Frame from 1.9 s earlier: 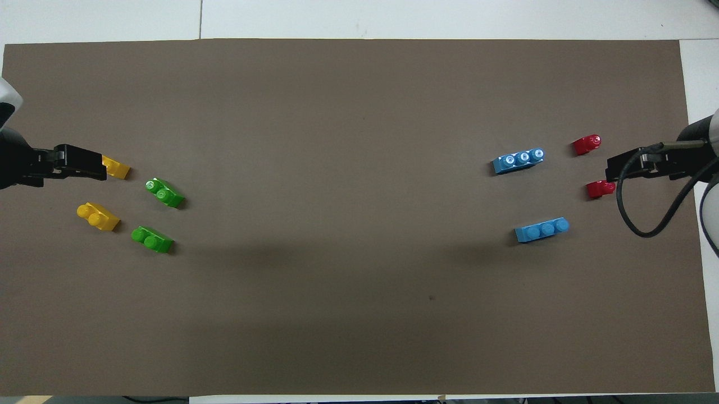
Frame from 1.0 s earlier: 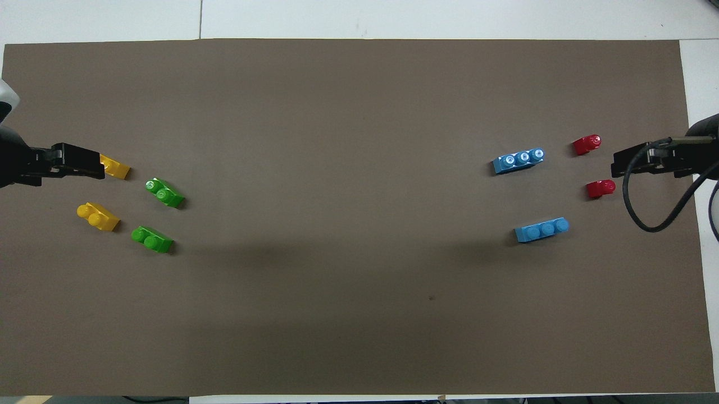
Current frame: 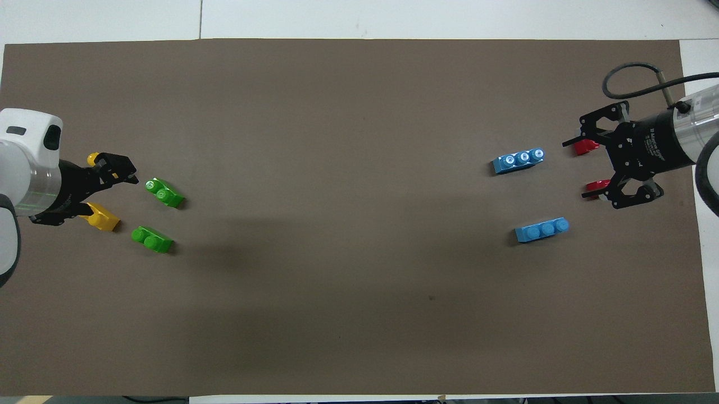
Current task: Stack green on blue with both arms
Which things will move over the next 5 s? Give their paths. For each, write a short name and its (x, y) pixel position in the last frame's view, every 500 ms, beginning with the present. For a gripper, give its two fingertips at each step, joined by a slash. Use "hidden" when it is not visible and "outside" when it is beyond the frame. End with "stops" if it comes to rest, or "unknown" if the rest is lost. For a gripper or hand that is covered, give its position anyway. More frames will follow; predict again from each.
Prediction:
green toy brick: (165, 193) (165, 193) (165, 193) (165, 193) (165, 193) (165, 192) (164, 183) (177, 164) (210, 156) (226, 155) (235, 168)
robot's left gripper: (130, 177)/(89, 208) (146, 168)/(117, 202) (154, 162)/(130, 196) (163, 165)/(141, 198) (166, 168)/(144, 201) (162, 179)/(154, 191) (159, 171)/(151, 183) (182, 143)/(176, 158) (212, 142)/(208, 159) (219, 143)/(215, 160) (225, 162)/(222, 179)
robot's right gripper: (585, 191)/(567, 145) (570, 174)/(558, 133) (553, 169)/(542, 131) (544, 165)/(533, 130) (537, 165)/(526, 131) (532, 172)/(521, 138) (535, 174)/(524, 141) (542, 175)/(532, 142) (540, 175)/(530, 142) (536, 172)/(529, 146) (532, 161)/(528, 147)

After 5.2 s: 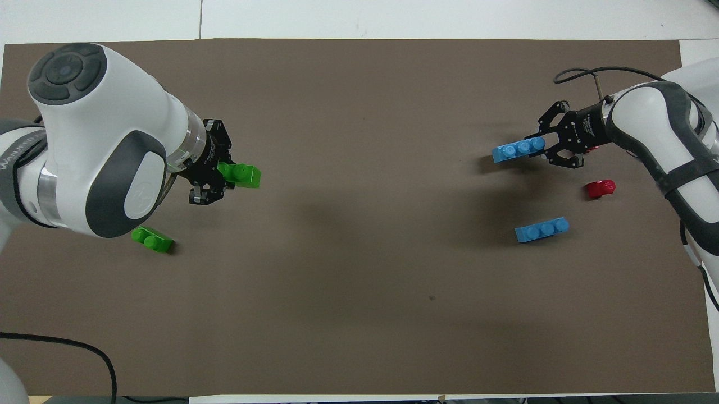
green toy brick: (239, 175) (242, 175) (248, 176) (257, 178) (287, 178) (310, 181) (333, 186) (347, 192) (356, 199) stops
long blue toy brick: (519, 149) (456, 143) (373, 150) (354, 160) (355, 189) (361, 199) stops
robot's left gripper: (230, 166)/(228, 183) (230, 166)/(228, 184) (236, 168)/(235, 185) (250, 168)/(250, 186) (276, 170)/(277, 187) (301, 173)/(302, 189) (322, 179)/(323, 195) (335, 183)/(336, 198) (345, 190)/(345, 205) (346, 191)/(346, 206) (343, 181)/(343, 215)
robot's right gripper: (531, 154)/(528, 140) (467, 145)/(463, 130) (382, 158)/(382, 143) (371, 174)/(371, 160) (370, 194)/(370, 180) (376, 205)/(376, 191) (379, 205)/(378, 191) stops

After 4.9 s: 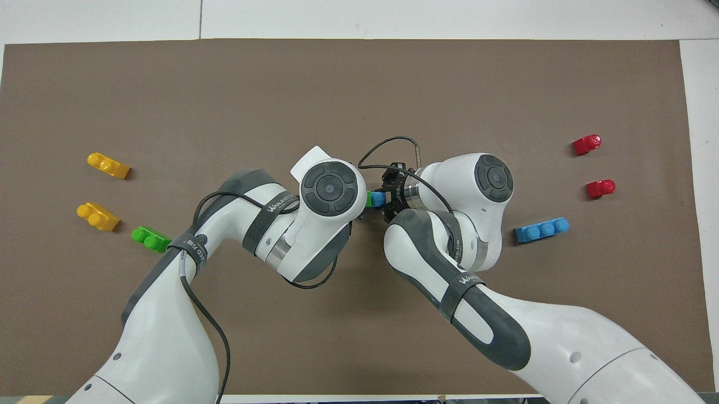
robot's left gripper: (345, 184)/(345, 213) (308, 162)/(304, 207) (241, 144)/(226, 190) (176, 143)/(138, 175) (122, 145)/(68, 159) (101, 157)/(40, 161) (94, 165)/(31, 169) (91, 171)/(28, 174) (89, 169)/(30, 177) stops
robot's right gripper: (380, 207)/(379, 191) (388, 212)/(387, 180) (416, 195)/(415, 160) (458, 189)/(448, 155) (503, 180)/(481, 153) (534, 164)/(502, 144) (594, 147)/(553, 132) (640, 167)/(585, 156) (669, 184)/(608, 175) stops

